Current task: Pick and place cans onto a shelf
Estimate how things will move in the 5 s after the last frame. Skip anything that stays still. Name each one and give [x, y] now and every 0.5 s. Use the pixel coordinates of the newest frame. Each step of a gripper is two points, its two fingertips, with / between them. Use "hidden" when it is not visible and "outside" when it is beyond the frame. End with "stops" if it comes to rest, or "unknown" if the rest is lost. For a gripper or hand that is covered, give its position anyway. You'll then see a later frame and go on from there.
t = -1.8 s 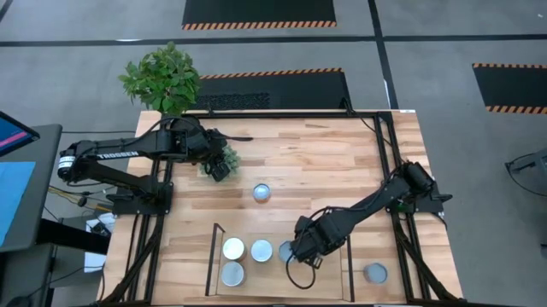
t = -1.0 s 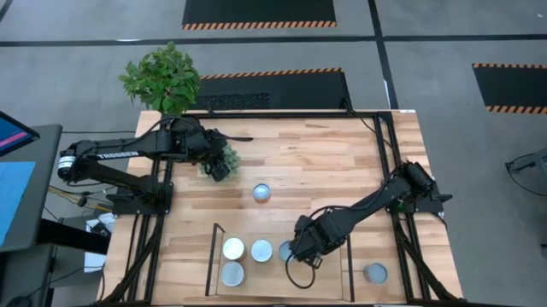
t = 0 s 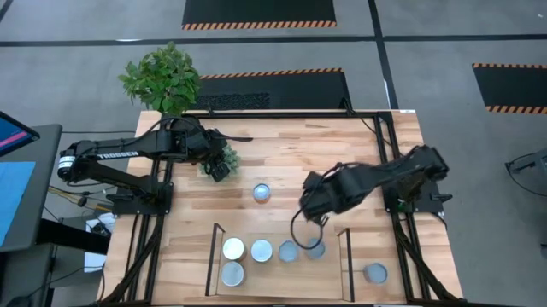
robot's right gripper: [321, 197]/[325, 190] [318, 179]/[324, 176] [306, 180]/[312, 178] [307, 180]/[313, 178] [307, 180]/[313, 177] [313, 177]/[318, 172] [333, 186]/[336, 179] [337, 201]/[341, 194] [368, 247]/[372, 240] [384, 281]/[389, 275] [386, 260]/[390, 253]

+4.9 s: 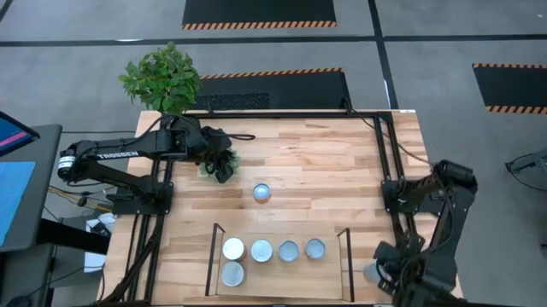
can with teal label: [375, 273] [375, 273] [375, 273] [375, 272] [372, 225] [351, 230] [327, 249] [312, 261] hidden hidden hidden
robot's right gripper: [389, 260]/[393, 253] [382, 260]/[384, 253] [379, 266]/[380, 260] [374, 264]/[375, 262] [388, 215]/[388, 215] [346, 198]/[346, 198] [323, 238]/[323, 237] [318, 266]/[318, 266] [311, 278]/[311, 278] [316, 273]/[316, 273] [317, 273]/[317, 273]

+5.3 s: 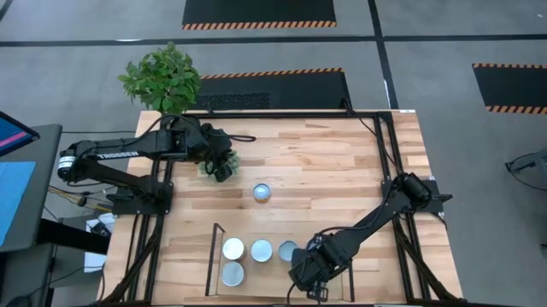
silver-topped can: [289, 252] [289, 252] [289, 252] [289, 252] [289, 252] [289, 252] [283, 260] [279, 269] [278, 273] [277, 279] [278, 280]
robot's right gripper: [316, 275]/[316, 272] [315, 274]/[316, 270] [315, 277]/[319, 265] [322, 262]/[327, 252] [311, 234]/[315, 225] [298, 233]/[299, 226] [289, 248]/[290, 241] [288, 253]/[287, 247] [282, 264]/[281, 257] [281, 270]/[280, 263] [285, 260]/[285, 253]

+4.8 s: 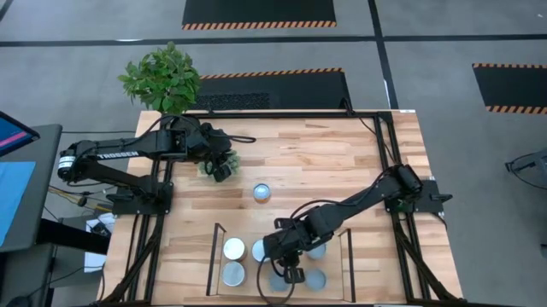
silver-topped can: [279, 280] [277, 280] [277, 280] [269, 280] [265, 280] stops
robot's right gripper: [277, 264]/[276, 257] [294, 275]/[293, 268] [293, 283]/[293, 276] [282, 281]/[282, 274] [275, 279]/[275, 272] [273, 276]/[272, 269] [290, 257]/[291, 250] [297, 208]/[298, 201] [267, 200]/[267, 194] [261, 183]/[263, 178] [261, 191]/[263, 186]

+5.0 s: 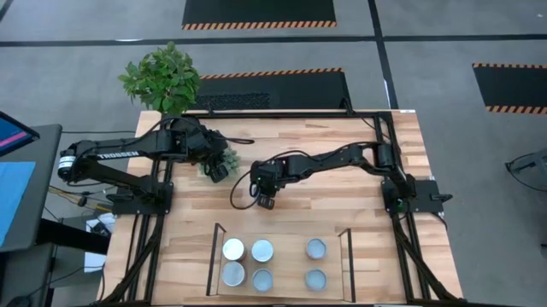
robot's right gripper: [261, 191]/[263, 186] [256, 187]/[258, 182] [259, 188]/[261, 183] [256, 184]/[257, 179] [260, 182]/[262, 176] [264, 177]/[265, 172] [262, 180]/[263, 175] [260, 184]/[261, 179] [262, 185]/[263, 180] [264, 189]/[266, 184] [266, 185]/[266, 185]

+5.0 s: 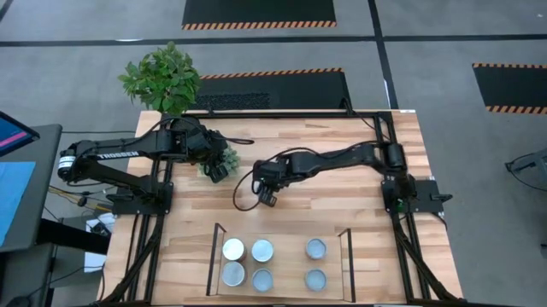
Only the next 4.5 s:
silver-topped can: [316, 249] [316, 249] [316, 249] [313, 252] [306, 258] [299, 264] stops
robot's right gripper: [266, 185]/[266, 185] [306, 186]/[306, 186] [333, 211]/[333, 211] [331, 218]/[331, 218] [332, 233]/[332, 233] [327, 231]/[327, 231] [322, 238]/[322, 238] [319, 243]/[320, 240] [317, 245]/[319, 239] [315, 251]/[316, 245]

